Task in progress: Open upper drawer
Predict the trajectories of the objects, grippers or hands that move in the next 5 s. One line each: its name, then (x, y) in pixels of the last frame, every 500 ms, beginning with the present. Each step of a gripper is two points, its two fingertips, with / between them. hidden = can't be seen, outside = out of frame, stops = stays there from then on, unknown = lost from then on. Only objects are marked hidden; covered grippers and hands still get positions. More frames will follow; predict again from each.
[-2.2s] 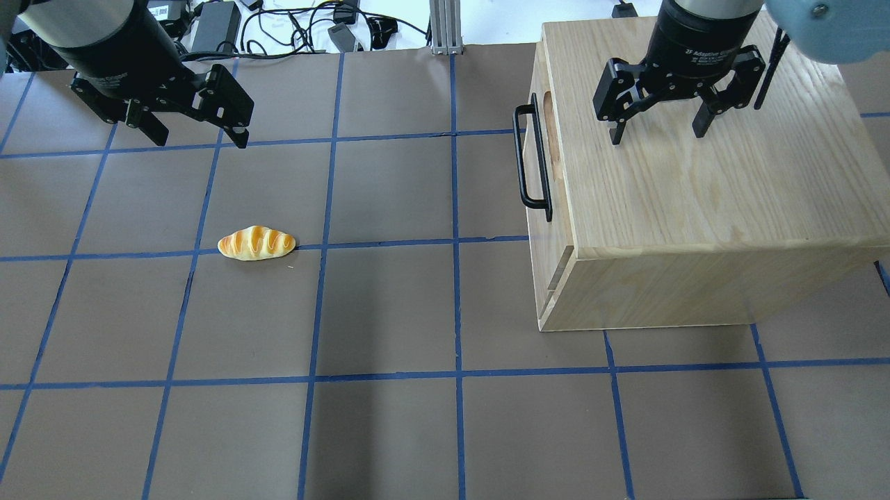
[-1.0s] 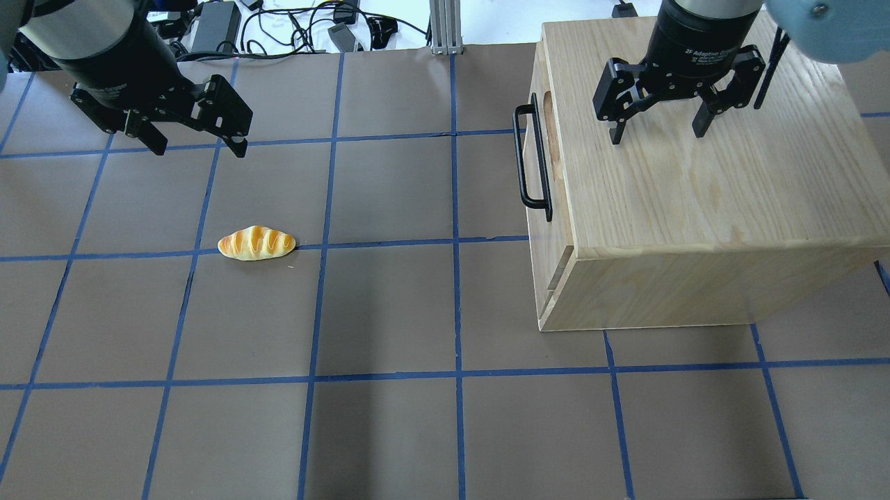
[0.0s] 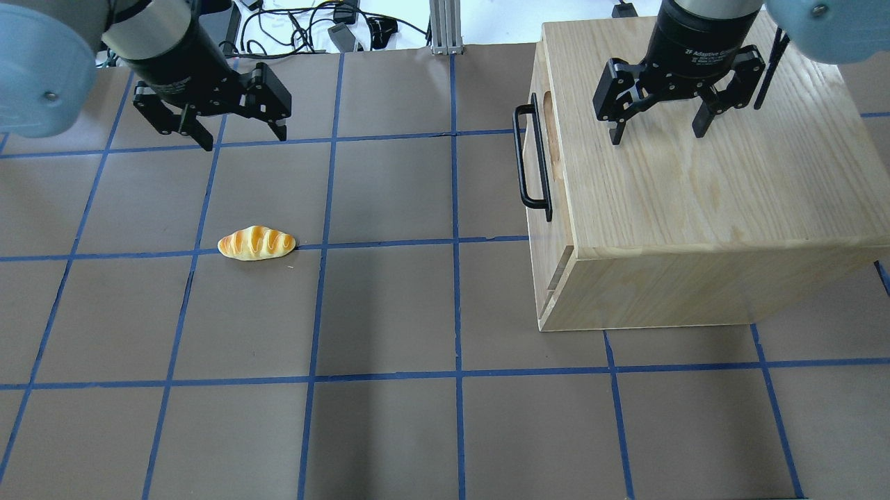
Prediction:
wooden upper drawer with black handle: (645, 164) (645, 164) (645, 164) (645, 164) (645, 164) (645, 164) (645, 164) (642, 164) (628, 164) (608, 165) (592, 165)
robot's left gripper: (212, 144)/(280, 135) (321, 138)/(384, 123) (427, 148)/(487, 129) (464, 162)/(522, 143) (469, 171)/(526, 153) (476, 179)/(533, 162) (469, 172)/(527, 158) (464, 173)/(521, 159) (452, 166)/(508, 154) (428, 157)/(483, 143) (417, 162)/(471, 149)

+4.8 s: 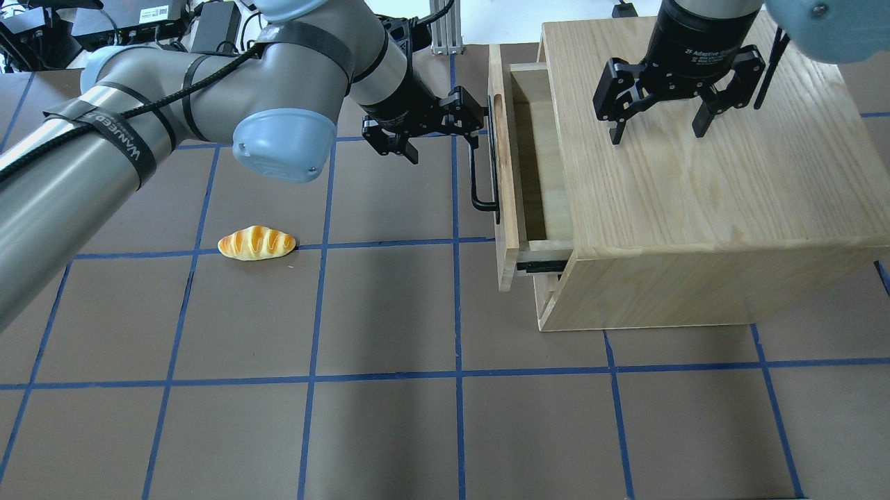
wooden upper drawer with black handle: (597, 165) (585, 166) (571, 167) (560, 167) (545, 167) (531, 167) (516, 168) (503, 168) stops
robot's left gripper: (419, 158)/(473, 144) (413, 164)/(467, 151) (396, 161)/(450, 147) (387, 163)/(441, 149) (376, 163)/(429, 149) (368, 162)/(421, 149) (350, 161)/(403, 146) (337, 164)/(390, 149) (332, 162)/(386, 145) (286, 131)/(348, 114) (174, 134)/(252, 131)

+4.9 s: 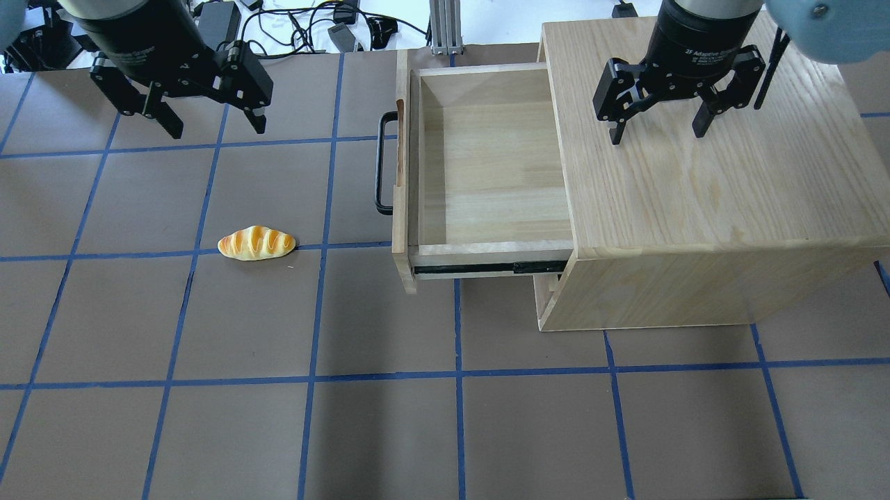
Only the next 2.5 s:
robot's left gripper: (183, 132)/(260, 128) (159, 135)/(237, 134) (164, 131)/(241, 129) stops

